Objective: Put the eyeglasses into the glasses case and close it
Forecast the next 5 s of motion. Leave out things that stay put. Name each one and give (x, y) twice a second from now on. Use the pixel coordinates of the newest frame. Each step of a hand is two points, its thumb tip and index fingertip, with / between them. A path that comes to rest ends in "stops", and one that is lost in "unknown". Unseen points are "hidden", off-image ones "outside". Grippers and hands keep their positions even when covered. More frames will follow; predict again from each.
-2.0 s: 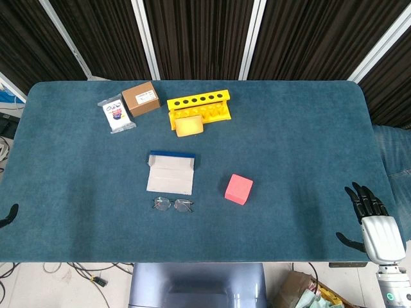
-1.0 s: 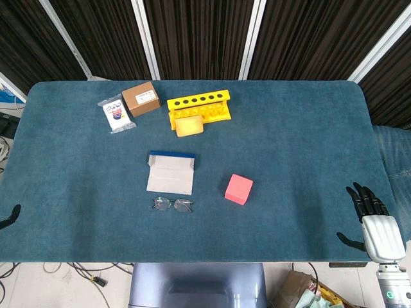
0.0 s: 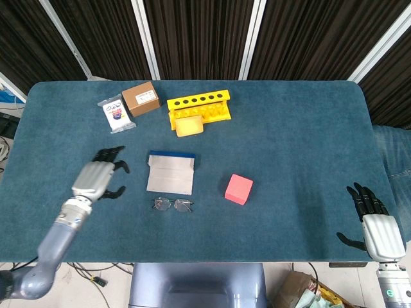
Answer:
wire-frame eyeglasses: (173, 205) (173, 205) (173, 205) (173, 205) (173, 205) (173, 205) (173, 205) (172, 205) (172, 205) (170, 205) (170, 195)
left robot hand: (124, 187)/(128, 172) (146, 194)/(150, 182) (161, 200)/(164, 189) (167, 204)/(170, 195) (171, 204)/(173, 199) (173, 203)/(174, 200) (172, 203)/(174, 200) (171, 203)/(173, 201) (171, 203)/(173, 201) (170, 202)/(171, 201) (168, 194)/(170, 192)

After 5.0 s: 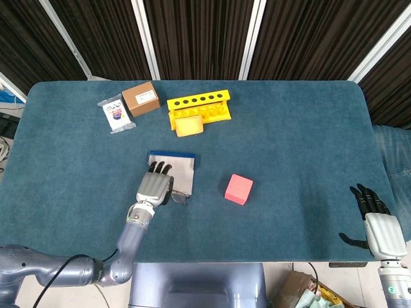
wire-frame eyeglasses: (170, 195) (171, 178) (169, 171) (170, 169) (171, 167) stops
left robot hand: (168, 194)/(170, 192) (170, 178)/(171, 175) (167, 170)/(169, 167) (168, 169)/(169, 166) (169, 167)/(170, 164) (172, 168)/(173, 164) (173, 168)/(173, 164) (173, 166)/(174, 157) (173, 164)/(174, 144) (175, 190)/(179, 164) (170, 190)/(175, 164)

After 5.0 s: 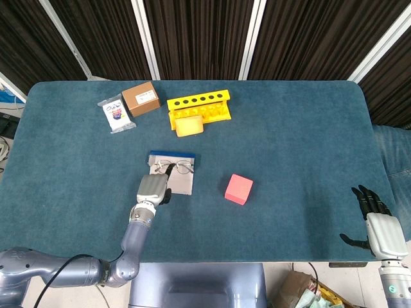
left robot hand: (170, 190)/(175, 164) (170, 189)/(175, 164) (171, 189)/(175, 164) (170, 189)/(175, 164) (170, 187)/(174, 163) (169, 184)/(172, 160) (169, 181)/(171, 158) (168, 179)/(170, 156) (167, 183)/(171, 158) (162, 198)/(169, 167) (159, 195)/(168, 167)

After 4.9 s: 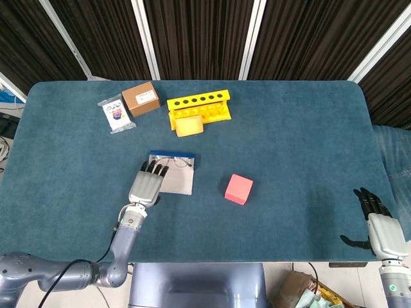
blue folding glasses case: (171, 173) (171, 173) (171, 173) (171, 172) (171, 170) (173, 165) (175, 161) stops
left robot hand: (159, 196)/(168, 167) (159, 194)/(170, 167) (159, 192)/(171, 167) (160, 191)/(171, 168) (160, 190)/(170, 167) (161, 184)/(170, 164) (164, 177)/(171, 158) (166, 177)/(173, 160) stops

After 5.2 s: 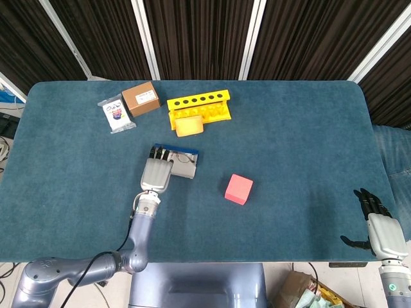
wire-frame eyeglasses: (175, 157) (173, 163) (172, 167) (174, 167) (176, 166) hidden hidden hidden hidden hidden hidden
left robot hand: (165, 176)/(172, 161) (162, 177)/(168, 163) (162, 176)/(168, 162) (166, 172)/(172, 158) (168, 169)/(173, 155) (169, 166)/(173, 153) (168, 164)/(173, 151) (168, 162)/(172, 146) (168, 161)/(172, 132) (162, 163)/(167, 129) (129, 183)/(133, 145)

